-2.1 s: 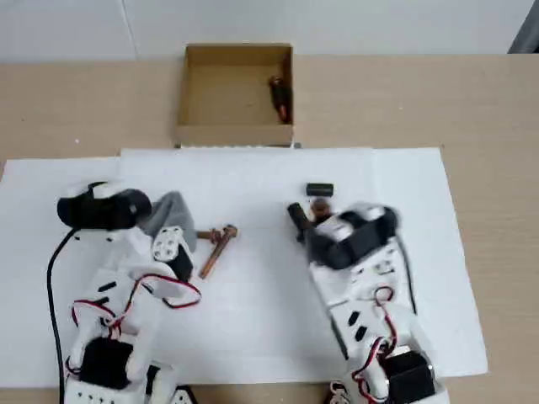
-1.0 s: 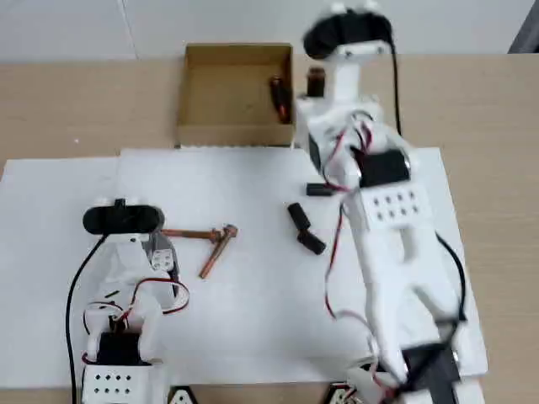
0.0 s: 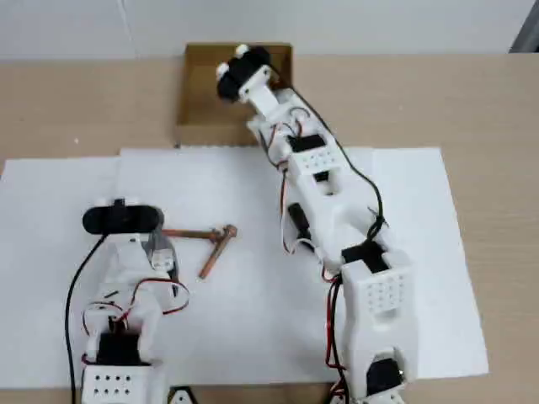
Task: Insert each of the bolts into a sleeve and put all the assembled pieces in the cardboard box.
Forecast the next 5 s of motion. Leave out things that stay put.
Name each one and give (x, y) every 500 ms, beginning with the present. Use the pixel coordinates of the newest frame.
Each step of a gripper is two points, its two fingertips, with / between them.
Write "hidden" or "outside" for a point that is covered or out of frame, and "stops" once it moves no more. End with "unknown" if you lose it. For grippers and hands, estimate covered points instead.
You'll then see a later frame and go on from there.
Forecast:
left gripper: (147, 215)/(156, 215) (147, 215)/(156, 215) (147, 215)/(156, 215) (147, 215)/(156, 215) (147, 215)/(156, 215) (147, 215)/(156, 215) (147, 215)/(156, 215) (147, 215)/(156, 215) (152, 218)/(162, 219) (167, 225)/(179, 228) (182, 232)/(195, 236)
right gripper: (257, 113)/(273, 105) (263, 112)/(282, 104) (274, 133)/(296, 123) (293, 186)/(317, 175) (296, 209)/(318, 196) (299, 231)/(320, 217) (302, 246)/(320, 231) (307, 243)/(319, 231) (324, 235)/(339, 226) (347, 243)/(364, 237) (371, 250)/(389, 248)

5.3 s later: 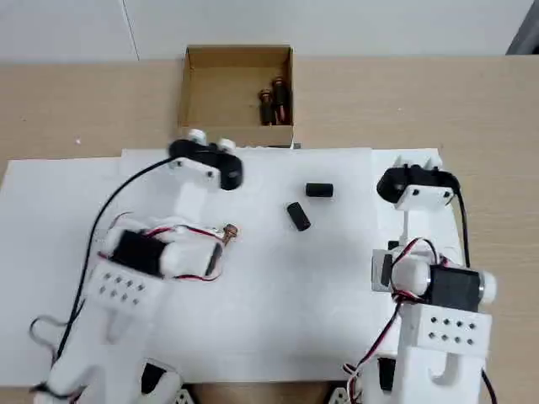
black sleeve: (394, 249) (398, 249) (405, 247) (407, 247) (407, 247) (407, 247) (407, 246) (411, 243) (417, 237) hidden hidden
copper bolt: (218, 251) (218, 251) (218, 251) (219, 251) (221, 251) (223, 251) (225, 245) (226, 213) (236, 193) (227, 188) (217, 183)
left gripper: (190, 236)/(205, 242) (201, 236)/(227, 248) (207, 233)/(234, 247) (210, 234)/(235, 246) (215, 235)/(235, 245) (219, 236)/(234, 244) (224, 231)/(234, 237) (225, 198)/(236, 203) (235, 179)/(247, 184) (224, 179)/(237, 183) (212, 179)/(227, 183)
right gripper: (385, 254)/(404, 255) (388, 254)/(407, 255) (395, 251)/(414, 253) (397, 251)/(416, 253) (397, 251)/(416, 253) (397, 251)/(416, 253) (397, 250)/(417, 253) (401, 247)/(420, 250) (405, 241)/(425, 243) (393, 236)/(415, 236) (382, 231)/(405, 229)

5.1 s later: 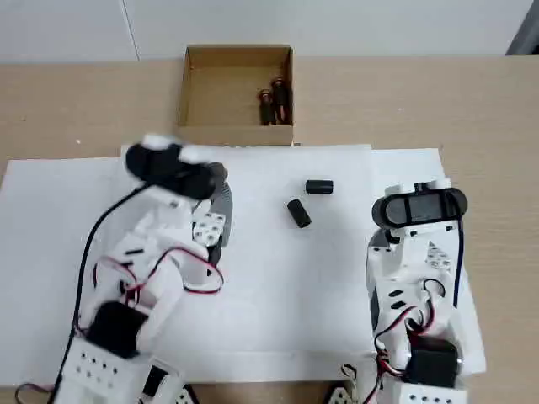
black sleeve: hidden hidden (281, 237) (267, 246) (268, 243) (270, 236) (273, 243) (273, 240) (298, 226) (309, 180) (303, 141)
copper bolt: (215, 182) (213, 195) (224, 204) (240, 209) (246, 213) (247, 215) (259, 238) (274, 241) (298, 226) (309, 178) (303, 139)
left gripper: (210, 179)/(225, 183) (202, 191)/(222, 189) (210, 198)/(230, 191) (227, 204)/(247, 197) (233, 207)/(252, 201) (233, 208)/(253, 202) (244, 229)/(266, 226) (228, 220)/(264, 229) (174, 215)/(197, 217) (148, 222)/(157, 223) (151, 229)/(160, 229)
right gripper: (380, 230)/(403, 227) (321, 237)/(342, 230) (276, 248)/(294, 236) (263, 256)/(280, 243) (263, 253)/(280, 238) (265, 245)/(282, 229) (266, 248)/(283, 232) (267, 246)/(284, 230) (288, 232)/(309, 223) (296, 184)/(320, 178) (276, 126)/(299, 120)

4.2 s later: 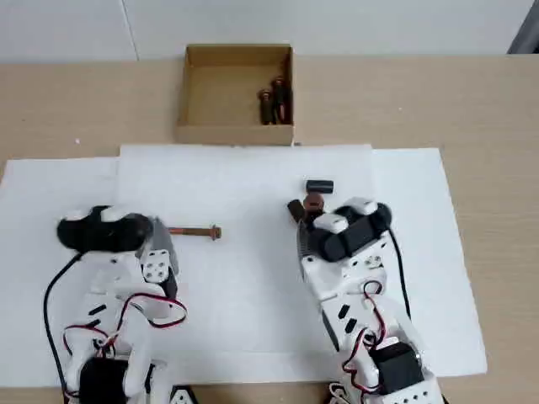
black sleeve: (314, 218) (305, 154) hidden hidden hidden hidden hidden hidden (243, 66) stops
copper bolt: (314, 216) (305, 152) hidden hidden hidden hidden (237, 66) stops
left gripper: (149, 216)/(158, 217) (147, 226)/(157, 226) (155, 229)/(164, 229) (161, 230)/(170, 230) stops
right gripper: (302, 223)/(325, 218) (292, 158)/(317, 152) (263, 108)/(283, 100) (238, 80)/(252, 69) (234, 82)/(254, 69) (246, 101)/(270, 87) (270, 139)/(293, 126) (281, 170)/(305, 159) (289, 199)/(313, 190) (288, 214)/(308, 205) (289, 213)/(306, 204)

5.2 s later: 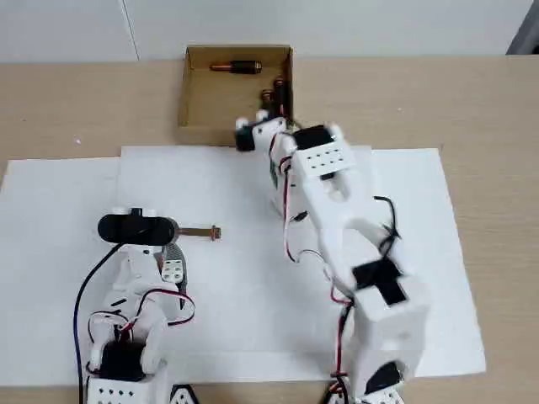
black sleeve: (298, 209) hidden (376, 231) (391, 248) (402, 254) (402, 252) (402, 250) stops
copper bolt: (192, 231) (192, 231) (192, 231) (192, 231) (192, 231) (192, 231) (192, 231) hidden hidden hidden (227, 193)
left gripper: (161, 230)/(170, 230) (161, 230)/(170, 230) (155, 220)/(165, 221) (150, 210)/(161, 215) (163, 220)/(176, 237) (178, 218)/(186, 241) (185, 218)/(191, 241) (189, 221)/(193, 239) (194, 223)/(195, 236) (204, 213)/(205, 225) (227, 190)/(230, 202)
right gripper: (289, 210)/(305, 202) (311, 208)/(328, 200) (357, 231)/(376, 227) (382, 255)/(402, 254) (392, 260)/(412, 262) stops

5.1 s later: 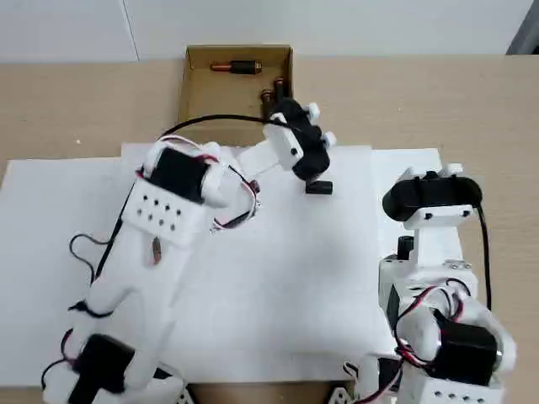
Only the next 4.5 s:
black sleeve: (405, 248) (408, 257) hidden hidden (284, 243) (268, 251) stops
copper bolt: (227, 193) (227, 210) hidden (211, 217) (216, 218) (228, 217) (242, 224) (250, 234) (264, 251) (271, 254)
left gripper: (232, 185)/(235, 198) (232, 198)/(241, 210) (233, 203)/(248, 211) (203, 206)/(222, 205) (201, 206)/(220, 200) (212, 205)/(232, 199) (226, 212)/(246, 207) (235, 223)/(255, 220) (243, 232)/(267, 239) (218, 217)/(238, 225)
right gripper: (394, 258)/(415, 258) (396, 249)/(419, 252) (358, 247)/(381, 245) (312, 238)/(334, 232) (275, 250)/(296, 241) (261, 260)/(280, 247) stops

